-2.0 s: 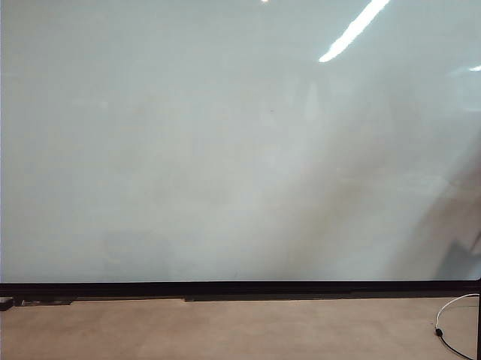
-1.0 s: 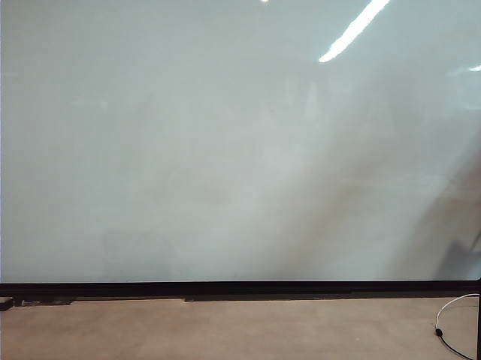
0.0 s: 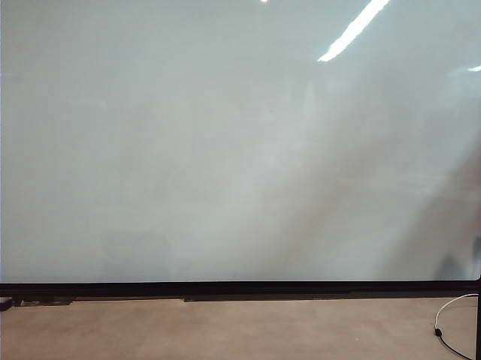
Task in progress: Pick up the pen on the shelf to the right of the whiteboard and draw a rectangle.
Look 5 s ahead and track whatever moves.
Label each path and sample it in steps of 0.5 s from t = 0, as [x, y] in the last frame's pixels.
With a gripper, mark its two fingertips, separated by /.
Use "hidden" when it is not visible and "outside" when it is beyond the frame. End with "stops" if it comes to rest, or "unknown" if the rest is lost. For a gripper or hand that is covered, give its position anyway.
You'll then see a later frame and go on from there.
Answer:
white marker pen with black tip: hidden hidden hidden [394, 110] [346, 130] [322, 144] [307, 142] [311, 144] [313, 146] [312, 153] [304, 150]
robot's right gripper: outside outside outside [390, 92]/[394, 89] [368, 116]/[371, 112] [332, 132]/[335, 129] [314, 131]/[316, 128] [318, 134]/[320, 131] [320, 135]/[323, 132] [319, 142]/[322, 139] [312, 140]/[315, 137]

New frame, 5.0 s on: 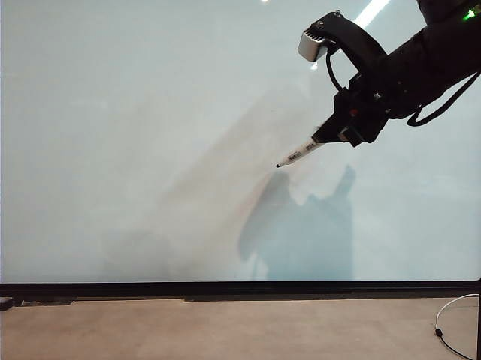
white marker pen with black tip: [304, 150] [303, 151] [306, 142] [304, 137] [301, 132] [301, 132] [303, 126] [305, 115] [307, 103] [310, 95] [304, 107]
robot's right gripper: [312, 140]/[315, 137] [311, 143]/[313, 140] [313, 133]/[315, 130] [313, 128]/[316, 126] [308, 119]/[311, 116] [309, 119]/[312, 116] [310, 118]/[312, 115] [313, 103]/[316, 100] [315, 89]/[318, 86] [317, 81]/[320, 78] [314, 94]/[317, 91]

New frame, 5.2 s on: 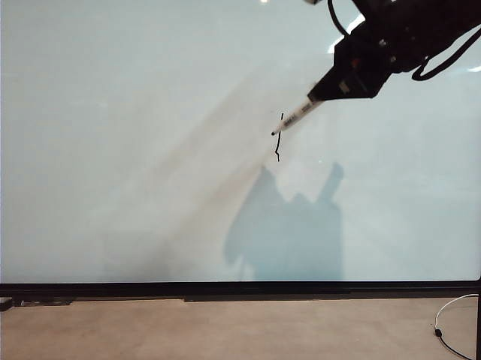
white marker pen with black tip: [301, 112] [317, 87] [329, 81] [320, 100] [319, 102] [319, 102] [321, 102] [332, 100] [355, 97] [356, 97] [336, 108]
robot's right gripper: [311, 98]/[314, 96] [324, 63]/[328, 61] [349, 64]/[353, 64] [336, 88]/[339, 89] [333, 92]/[337, 92] [334, 91]/[338, 92] [335, 92]/[339, 92] [344, 89]/[347, 89] [369, 85]/[373, 84] [379, 86]/[383, 86] [347, 96]/[351, 96]

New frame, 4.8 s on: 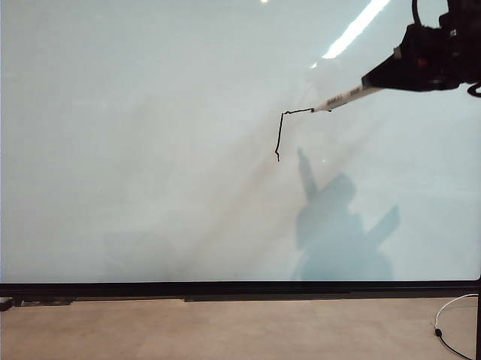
white marker pen with black tip: [346, 97] [320, 125] [311, 142] [307, 151] [307, 151] [309, 149] [315, 148] [329, 147] [346, 146] [357, 141] [358, 130]
robot's right gripper: [362, 81]/[366, 81] [335, 115]/[339, 115] [322, 129]/[326, 129] [319, 143]/[323, 143] [320, 144]/[324, 144] [321, 143]/[325, 142] [330, 139]/[333, 138] [342, 138]/[346, 138] [365, 137]/[369, 137] [373, 135]/[378, 134] [376, 125]/[380, 124]

